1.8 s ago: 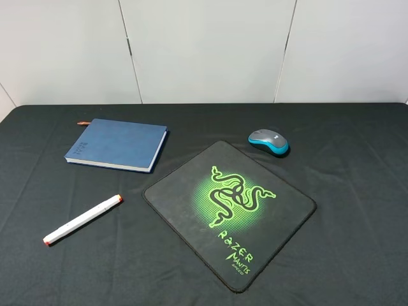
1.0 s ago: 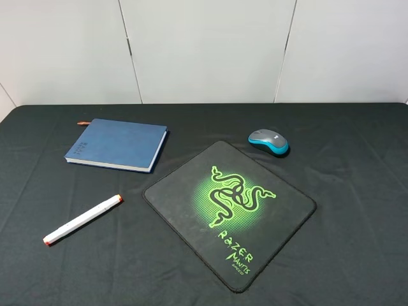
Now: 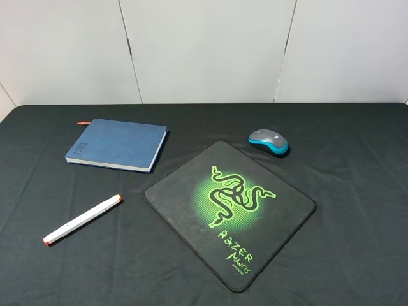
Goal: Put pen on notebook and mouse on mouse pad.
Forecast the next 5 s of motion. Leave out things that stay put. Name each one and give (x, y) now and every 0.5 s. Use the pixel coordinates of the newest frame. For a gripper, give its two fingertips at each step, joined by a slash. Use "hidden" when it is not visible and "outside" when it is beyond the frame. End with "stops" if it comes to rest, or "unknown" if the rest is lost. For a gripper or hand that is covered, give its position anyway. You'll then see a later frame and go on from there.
white marker pen with red ends: (83, 220) (83, 220) (83, 220) (83, 220) (83, 220) (83, 220) (83, 220) (83, 220) (82, 219) (78, 214) (70, 195)
left gripper: outside outside outside (78, 225)/(50, 193) (87, 228)/(61, 197) (91, 229)/(66, 199) (87, 237)/(64, 208) (82, 239)/(64, 217) (79, 232)/(68, 219) (74, 226)/(67, 218) (64, 213)/(58, 205)

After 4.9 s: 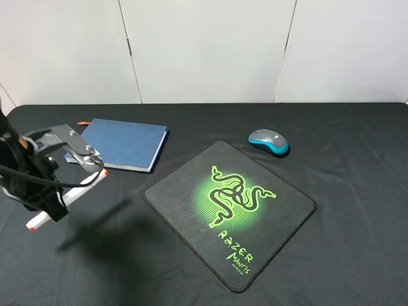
white marker pen with red ends: (68, 199) (81, 174) (94, 149) (107, 128) (112, 132) (118, 136) (122, 139) stops
left gripper: (62, 218)/(55, 209) (75, 189)/(69, 181) (87, 161)/(83, 153) (99, 136)/(96, 129) (105, 142)/(102, 133) (111, 148)/(107, 137) (116, 152)/(110, 139) (115, 145)/(105, 129) (98, 113)/(85, 94) (67, 68)/(47, 38) outside

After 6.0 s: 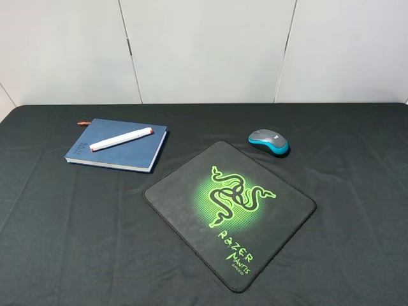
right gripper: outside outside outside outside outside outside outside outside outside (379, 120)/(382, 117) (328, 120)/(331, 117)

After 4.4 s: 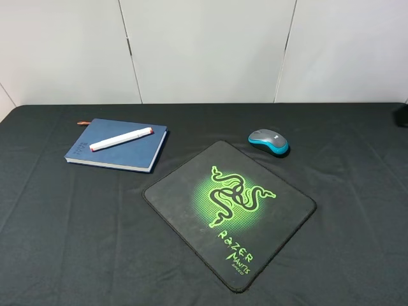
grey and blue computer mouse: (268, 142) (268, 142) (268, 142) (268, 142) (268, 142) (268, 142) (270, 139) (273, 130) (276, 124) (248, 155) (221, 183)
right gripper: (395, 122)/(398, 118) (337, 116)/(340, 113) (307, 131)/(310, 128) (278, 142)/(282, 138) (263, 146)/(273, 135) (263, 154)/(280, 138) (266, 151)/(278, 138) (269, 140)/(281, 128) (269, 133)/(282, 121) (240, 165)/(254, 150) (209, 196)/(225, 179)

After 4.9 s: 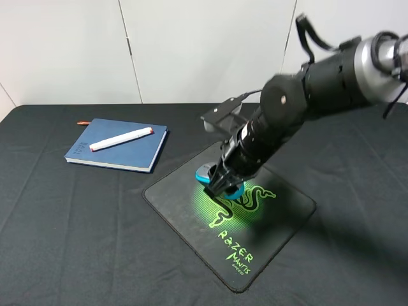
grey and blue computer mouse: (220, 181) (226, 192) (232, 202) (235, 207) stops
right gripper: (208, 194)/(224, 177) (213, 206)/(230, 188) (218, 218)/(236, 198) (221, 216)/(241, 194) (224, 205)/(245, 182) outside outside outside outside outside outside

